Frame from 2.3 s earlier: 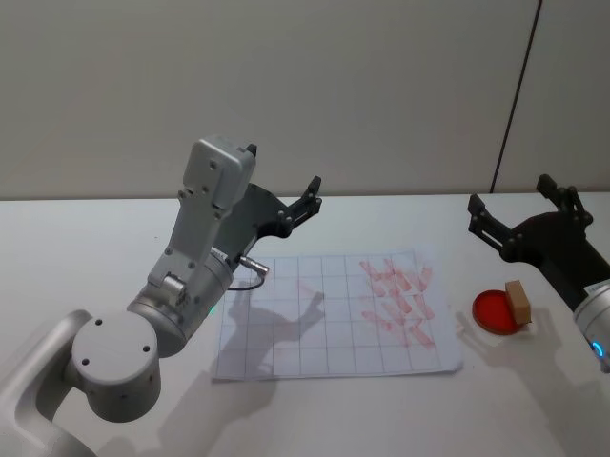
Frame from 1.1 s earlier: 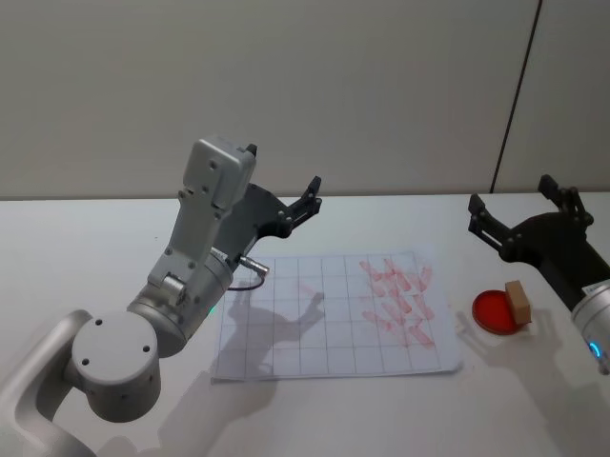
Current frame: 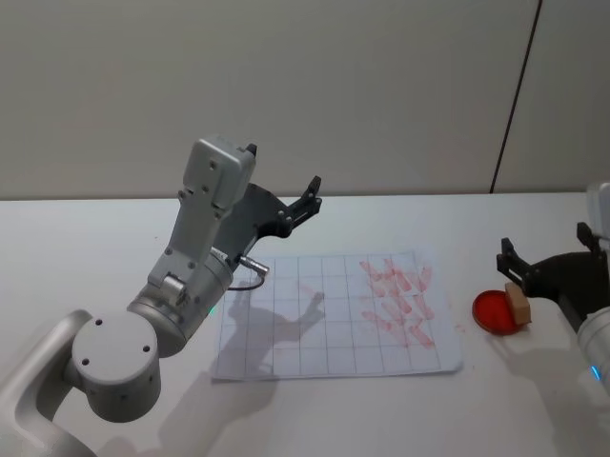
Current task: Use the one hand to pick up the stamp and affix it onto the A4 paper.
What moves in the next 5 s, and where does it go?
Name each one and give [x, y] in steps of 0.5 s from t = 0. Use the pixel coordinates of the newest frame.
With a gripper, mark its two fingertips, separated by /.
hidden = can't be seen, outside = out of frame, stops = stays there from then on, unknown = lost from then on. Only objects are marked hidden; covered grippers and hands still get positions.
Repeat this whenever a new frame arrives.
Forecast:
wooden stamp: [518, 303] [518, 303] [518, 303] [518, 303] [518, 303] [518, 303] [516, 302] [517, 293] [518, 276] [515, 277] [515, 287]
robot's right gripper: [506, 248]/[576, 232] [504, 264]/[570, 246] [502, 282]/[566, 263] [500, 294]/[562, 275] [489, 296]/[549, 276] [487, 300]/[541, 282] [496, 296]/[524, 286] [504, 288]/[517, 283] [507, 261]/[521, 257] [500, 268]/[514, 264] [504, 276]/[518, 273]

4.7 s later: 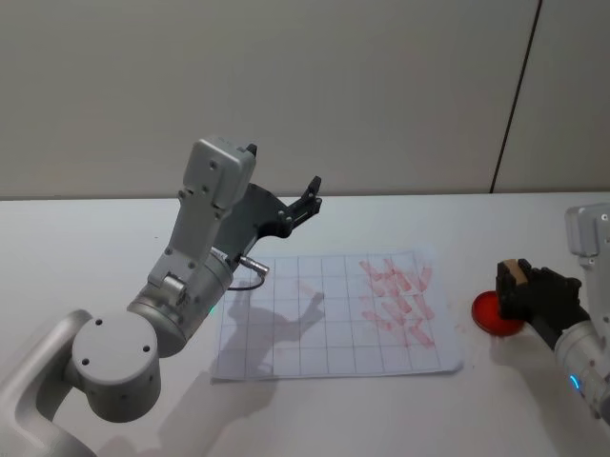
wooden stamp: [515, 282] [515, 290] [504, 301] [500, 306] [503, 307] [498, 292] [482, 254] [434, 272] [402, 306] [390, 329] [387, 338]
robot's right gripper: [502, 271]/[516, 268] [502, 280]/[516, 277] [491, 290]/[504, 288] [487, 298]/[500, 296] [492, 303]/[505, 300] [495, 291]/[508, 288] [476, 240]/[489, 237] [422, 256]/[435, 251] [388, 300]/[399, 294] [375, 324]/[387, 318] [373, 337]/[384, 330]

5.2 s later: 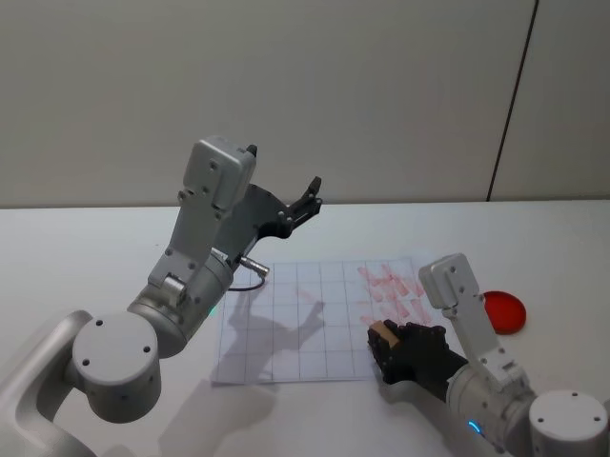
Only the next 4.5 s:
wooden stamp: [386, 341] [381, 331] [377, 314] [391, 273] [444, 263] [488, 271] [504, 286] [509, 297] stops
gridded A4 paper: [335, 321] [330, 312] stops
robot's right gripper: [373, 342]/[384, 336] [371, 342]/[381, 335] [361, 313]/[372, 306] [370, 265]/[382, 259] [433, 256]/[447, 250] [479, 263]/[493, 258] [491, 279]/[504, 275] [491, 292]/[518, 284] [487, 280]/[540, 263] [503, 247]/[566, 228]

